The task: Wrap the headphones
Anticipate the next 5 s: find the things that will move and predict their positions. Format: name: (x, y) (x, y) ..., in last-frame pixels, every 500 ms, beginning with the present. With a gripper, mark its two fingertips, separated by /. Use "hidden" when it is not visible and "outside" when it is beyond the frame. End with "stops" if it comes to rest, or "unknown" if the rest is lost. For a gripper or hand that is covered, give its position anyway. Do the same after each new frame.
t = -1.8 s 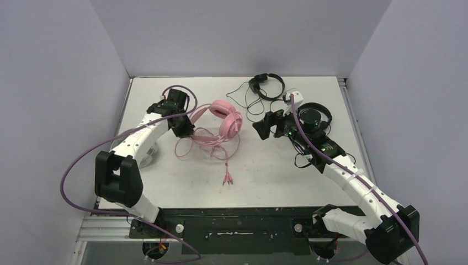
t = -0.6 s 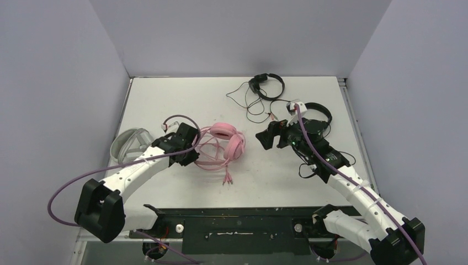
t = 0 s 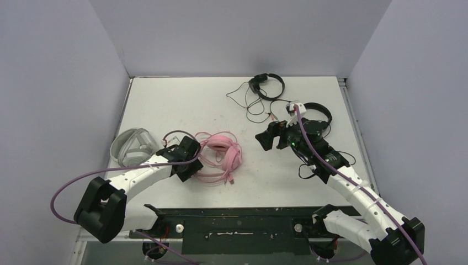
pink headphones with cable: (219, 157) (218, 151) (217, 144) (216, 137) (196, 87) (198, 51) (197, 41) (196, 37) (197, 37) (174, 27) (104, 11)
robot's left gripper: (190, 176)/(199, 169) (186, 176)/(199, 170) (192, 168)/(194, 168) (184, 147)/(186, 146) (178, 106)/(179, 105) (169, 68)/(171, 67) (171, 60)/(173, 58) (173, 59)/(174, 58) (173, 60)/(174, 59) (167, 58)/(168, 56) (68, 52)/(69, 50)
robot's right gripper: (256, 136)/(274, 129) (256, 136)/(275, 129) (257, 136)/(275, 128) (259, 135)/(278, 128) (256, 137)/(273, 123) (231, 137)/(245, 121) (217, 128)/(232, 115) (236, 117)/(256, 107) (224, 125)/(240, 119) (222, 118)/(223, 118) (286, 109)/(287, 109)

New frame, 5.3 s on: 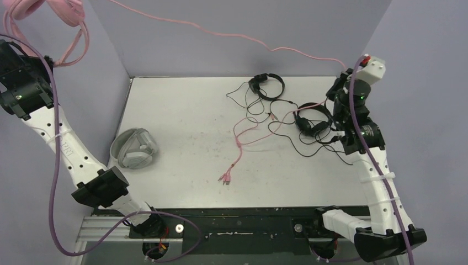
pink headphones with cable: (48, 18) (60, 13) (104, 14) (141, 25) (157, 33) (142, 29) (104, 17) (67, 5) (114, 36) (190, 82) (214, 104)
robot's left gripper: (49, 61)/(49, 59) (61, 53)/(61, 50) (106, 40)/(107, 38) (136, 57)/(136, 55) (148, 64)/(149, 62) (147, 57)/(148, 55) (139, 24)/(140, 22) (60, 5)/(59, 2) (114, 22)/(114, 19) (182, 98)/(183, 97) (189, 122)/(191, 121)
robot's right gripper: (338, 80)/(340, 80) (411, 18)/(417, 21) (289, 117)/(313, 115) (234, 94)/(251, 79) (196, 91)/(212, 71) (205, 86)/(209, 82) (230, 136)/(232, 135) (257, 136)/(259, 135) (266, 127)/(280, 122) (249, 127)/(266, 115) (243, 133)/(259, 121)

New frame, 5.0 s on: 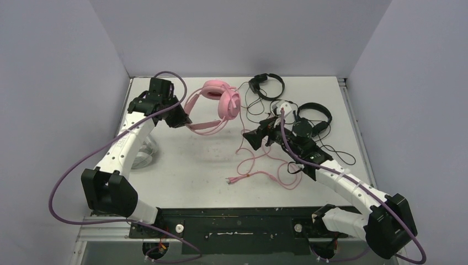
pink headphones with cable: (214, 105) (218, 105) (216, 102) (225, 97) (230, 103) (234, 113) (238, 142) (229, 148) (228, 144) (232, 131) (231, 118)
robot's left gripper: (189, 123)/(191, 122) (194, 122)/(195, 121) (193, 121)/(194, 120) (203, 117)/(205, 116) (218, 116)/(219, 115) (227, 123)/(228, 122) (226, 143)/(228, 144) (200, 124)/(202, 126) (199, 114)/(201, 116) (200, 111)/(202, 112) (194, 108)/(196, 108)
robot's right gripper: (243, 134)/(259, 122) (235, 143)/(248, 131) (210, 151)/(212, 148) (207, 161)/(210, 157) (233, 146)/(235, 144) (245, 142)/(246, 141) (248, 126)/(248, 125) (250, 128)/(251, 128) (242, 133)/(242, 133) (234, 131)/(235, 131) (230, 135)/(232, 135)

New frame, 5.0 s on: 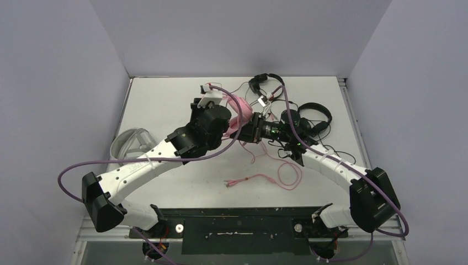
pink headphones with cable: (230, 117) (227, 102) (230, 95) (234, 92) (235, 88) (236, 88) (237, 87) (237, 103) (237, 125) (223, 151) (213, 146)
robot's left gripper: (194, 108)/(196, 108) (188, 102)/(190, 102) (190, 95)/(192, 94) (192, 91)/(195, 90) (193, 86)/(195, 86) (193, 85)/(196, 84) (195, 86)/(198, 86) (192, 80)/(194, 80) (213, 97)/(214, 97) (206, 121)/(207, 123) (201, 117)/(202, 119)
robot's right gripper: (230, 136)/(231, 136) (225, 144)/(227, 143) (230, 153)/(237, 145) (236, 151)/(243, 142) (240, 149)/(246, 143) (248, 150)/(260, 138) (241, 157)/(254, 141) (244, 142)/(245, 141) (258, 130)/(259, 130) (251, 138)/(251, 137) (243, 147)/(243, 146)

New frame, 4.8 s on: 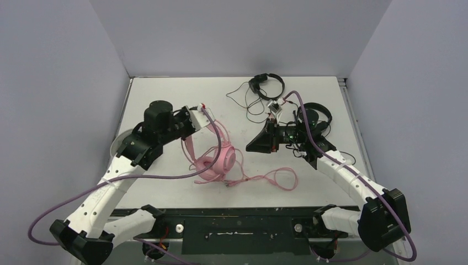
pink headphones with cable: (209, 150) (221, 137) (231, 108) (233, 87) (230, 88) (220, 99) (210, 107) (208, 106) (211, 100) (214, 93) (224, 115)
robot's left gripper: (199, 118)/(200, 120) (202, 110)/(203, 112) (200, 95)/(202, 95) (206, 95)/(208, 94) (203, 102)/(205, 101) (196, 122)/(197, 121) (187, 129)/(189, 127) (186, 128)/(188, 127) (181, 113)/(183, 112) (183, 107)/(185, 106) (217, 125)/(219, 125)
robot's right gripper: (246, 148)/(246, 147) (250, 140)/(252, 139) (253, 149)/(263, 144) (248, 157)/(261, 146) (243, 162)/(253, 150) (242, 162)/(250, 149) (229, 161)/(239, 150) (226, 156)/(238, 145) (239, 153)/(240, 152) (247, 150)/(248, 150) (262, 131)/(263, 131)

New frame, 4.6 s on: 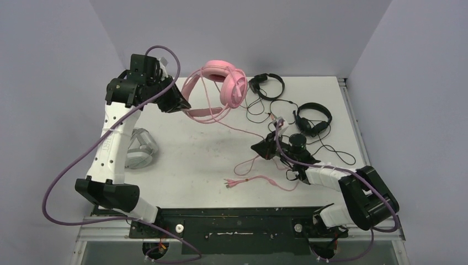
pink headphones with cable: (215, 91) (227, 123) (235, 150) (227, 150) (232, 138) (235, 123) (234, 111) (230, 99) (227, 92) (226, 92) (223, 86)
robot's left gripper: (189, 107)/(190, 106) (220, 131)/(221, 131) (213, 122)/(214, 124) (212, 117)/(213, 119) (208, 111)/(210, 112) (203, 110)/(205, 111) (200, 106)/(202, 106) (191, 97)/(193, 97) (185, 92)/(188, 91) stops
robot's right gripper: (252, 146)/(253, 145) (264, 128)/(265, 128) (261, 133)/(262, 132) (251, 149)/(251, 148) (244, 138)/(246, 138) (235, 137)/(238, 138) (225, 146)/(234, 142) (227, 166)/(238, 153) (236, 161)/(246, 149) (241, 154)/(258, 136) (238, 148)/(254, 133)

